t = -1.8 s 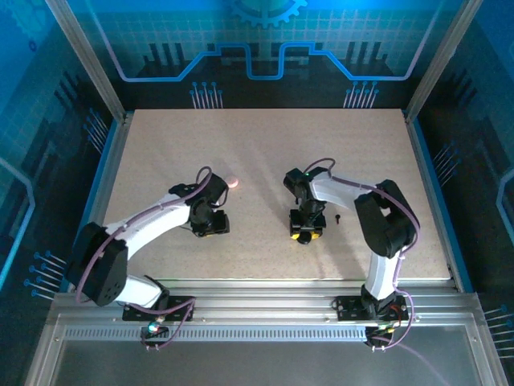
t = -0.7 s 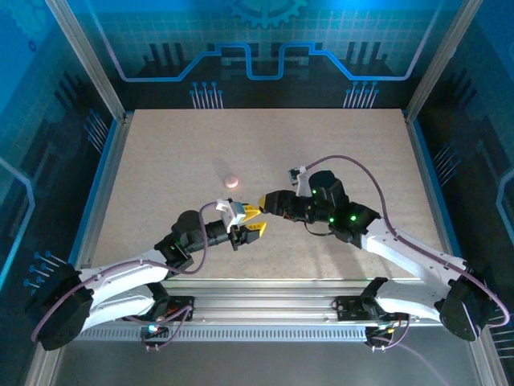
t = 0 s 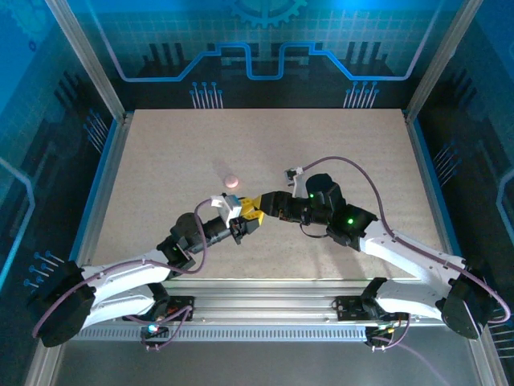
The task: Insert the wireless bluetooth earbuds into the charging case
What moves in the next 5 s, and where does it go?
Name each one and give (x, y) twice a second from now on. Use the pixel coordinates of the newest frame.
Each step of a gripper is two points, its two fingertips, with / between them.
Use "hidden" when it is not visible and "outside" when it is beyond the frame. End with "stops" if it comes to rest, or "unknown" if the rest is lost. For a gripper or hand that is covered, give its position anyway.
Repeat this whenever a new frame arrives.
black earbud charging case: (260, 203) (262, 202) (266, 210) (268, 217) (269, 222) (269, 226) (269, 231) (266, 232) (265, 231) (265, 229) (263, 227)
robot's left gripper: (257, 203)/(263, 210) (258, 204)/(261, 208) (262, 212)/(264, 216) (265, 219)/(266, 223) (265, 219)/(266, 225) (263, 216)/(266, 233) (263, 224)/(266, 241) (265, 228)/(267, 240) (265, 231)/(266, 237) (265, 230)/(266, 236) (264, 227)/(265, 233)
robot's right gripper: (258, 202)/(265, 204) (263, 204)/(274, 203) (278, 218)/(285, 201) (277, 227)/(277, 209) (277, 220)/(276, 215) (282, 221)/(282, 217) (276, 229)/(276, 226) (274, 231)/(273, 228) (273, 230)/(272, 227) (272, 231)/(270, 218) (271, 227)/(270, 212)

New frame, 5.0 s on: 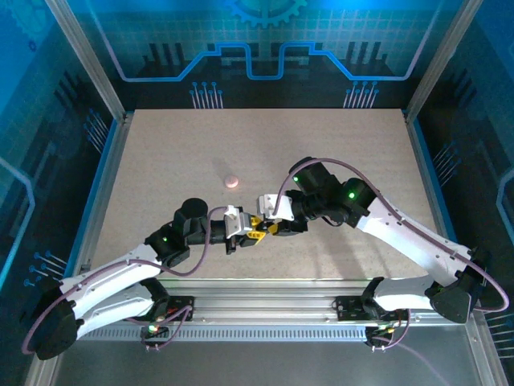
black earbud charging case: (263, 227) (265, 223) (265, 222) (265, 221) (265, 222) (265, 221) stops
robot's left gripper: (264, 227)/(265, 233) (264, 226)/(265, 232) (263, 225)/(264, 231) (263, 223)/(265, 229) (264, 224)/(265, 230) (264, 225)/(265, 231) (264, 222)/(266, 234) (264, 221)/(266, 235) (266, 217)/(268, 230) (267, 221)/(268, 226) (266, 224)/(267, 229)
robot's right gripper: (271, 227)/(270, 212) (272, 218)/(272, 202) (272, 216)/(273, 200) (275, 219)/(276, 201) (270, 224)/(269, 210) (269, 221)/(268, 215) (270, 218)/(270, 212) (270, 216)/(270, 210) (271, 215)/(271, 209) (272, 214)/(272, 208) (272, 215)/(273, 201)

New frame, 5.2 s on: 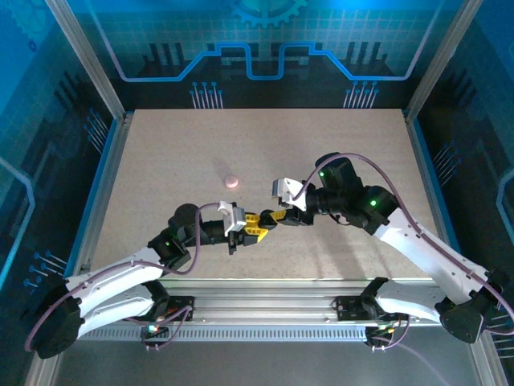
black earbud charging case: (267, 220) (262, 224) (257, 227) (254, 226) (252, 227) (252, 227) (253, 227) (254, 228) (260, 225) (271, 213) (271, 211)
black earbud one: hidden (292, 217) (292, 217) (292, 217) (292, 217) (292, 217) (294, 219) (298, 221) hidden hidden (279, 208)
robot's left gripper: (266, 224)/(267, 229) (261, 229)/(262, 234) (253, 230)/(255, 234) (251, 231)/(253, 235) (251, 232)/(252, 236) (251, 232)/(252, 236) (251, 232)/(252, 236) (251, 232)/(253, 236) (259, 229)/(261, 233) (269, 218)/(271, 222) (270, 216)/(272, 220)
robot's right gripper: (273, 214)/(274, 200) (280, 206)/(284, 193) (285, 204)/(291, 200) (288, 207)/(297, 204) (287, 214)/(296, 211) (286, 215)/(294, 213) (290, 216)/(295, 215) (294, 218)/(297, 217) (294, 205)/(297, 205) (296, 200)/(299, 199) (283, 201)/(285, 200)

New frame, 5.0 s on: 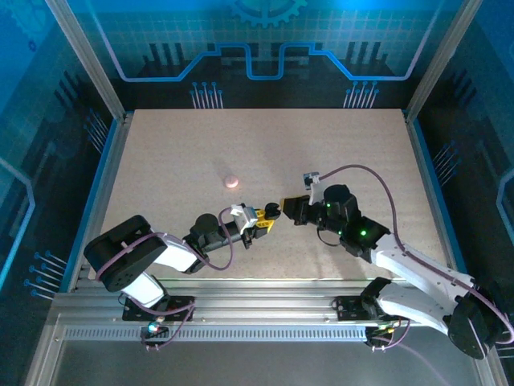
black earbud one: (279, 208) hidden hidden hidden hidden hidden hidden hidden (270, 215) stops
robot's right gripper: (282, 201)/(285, 200) (276, 202)/(279, 201) (273, 203)/(276, 203) (272, 205)/(274, 204) (272, 206)/(275, 204) (271, 207)/(274, 205) (269, 208)/(274, 205) (273, 207)/(281, 204) (292, 196)/(301, 194) (321, 200)/(329, 201) (342, 208)/(352, 210)

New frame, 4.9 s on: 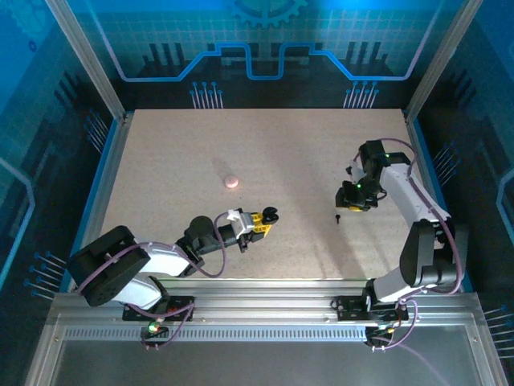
black earbud charging case: (270, 216) (270, 216) (270, 217) (270, 217) (270, 217) (270, 217) (269, 216) (274, 218) (282, 216) (284, 214) (285, 213)
black earbud one: (271, 219) (271, 220) (271, 220) (271, 220) (271, 220) (271, 220) (270, 219) (275, 221) (283, 219) (285, 217) (286, 215)
black earbud two: (337, 219) (337, 219) (337, 219) (337, 219) (337, 219) (338, 218) (337, 216) (326, 212) (313, 212) (303, 213) (297, 213)
robot's left gripper: (268, 220)/(270, 224) (268, 221)/(270, 225) (268, 221)/(270, 225) (268, 222)/(270, 226) (268, 221)/(269, 226) (267, 221)/(269, 225) (267, 220)/(268, 224) (271, 223)/(273, 227) (280, 220)/(282, 224) (282, 218)/(283, 223) (283, 217)/(285, 221)
robot's right gripper: (339, 206)/(348, 208) (342, 216)/(351, 217) (334, 213)/(342, 214) (335, 215)/(341, 216) (336, 216)/(341, 216) (335, 217)/(342, 217) (336, 215)/(340, 215) (326, 204)/(330, 204) (314, 204)/(317, 204) (304, 207)/(307, 207) (297, 206)/(300, 206)

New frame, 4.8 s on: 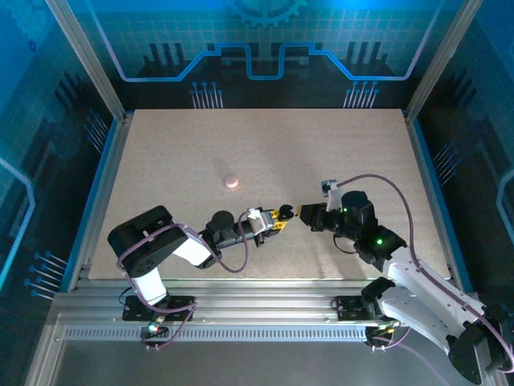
black earbud two: (298, 213) (295, 213) (292, 213) (291, 213) (291, 213) (292, 212) (292, 212) (291, 211) (291, 211) (289, 211) (288, 214)
robot's right gripper: (299, 207)/(302, 207) (296, 206)/(299, 206) (294, 207)/(297, 207) (293, 207)/(296, 207) (294, 206)/(298, 206) (295, 207)/(298, 206) (294, 207)/(298, 207) (292, 209)/(298, 208) (292, 208)/(300, 207) (293, 209)/(305, 195) (296, 222)/(299, 200)

